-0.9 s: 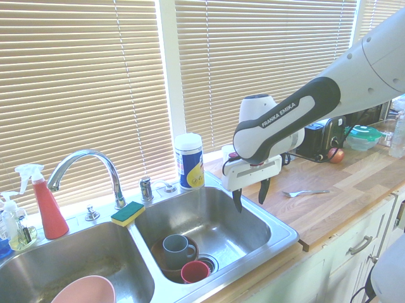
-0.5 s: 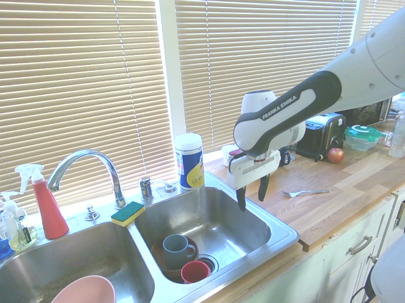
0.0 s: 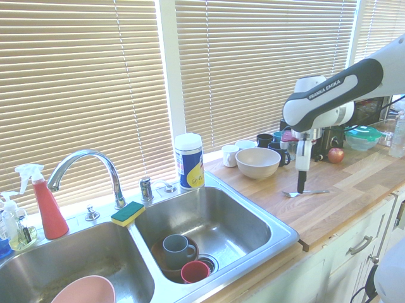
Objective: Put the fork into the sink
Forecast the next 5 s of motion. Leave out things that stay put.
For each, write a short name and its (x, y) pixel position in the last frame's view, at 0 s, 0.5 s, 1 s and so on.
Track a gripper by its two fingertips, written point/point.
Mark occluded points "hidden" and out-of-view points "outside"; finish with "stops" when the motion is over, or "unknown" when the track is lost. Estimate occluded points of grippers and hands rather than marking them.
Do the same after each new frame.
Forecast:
silver fork: (305, 193) (305, 193) (305, 193) (306, 193) (306, 194) (307, 194) (281, 202) (241, 215) (211, 226) (205, 235) (205, 241)
robot gripper: (300, 194)/(301, 190) (306, 199)/(301, 188) (307, 200)/(300, 187) (307, 199)/(301, 188) (307, 198)/(304, 190) (308, 197)/(307, 192) (281, 204)/(281, 201) (241, 215)/(242, 213) (209, 226)/(212, 225) (205, 237)/(207, 235) (204, 243)/(207, 242)

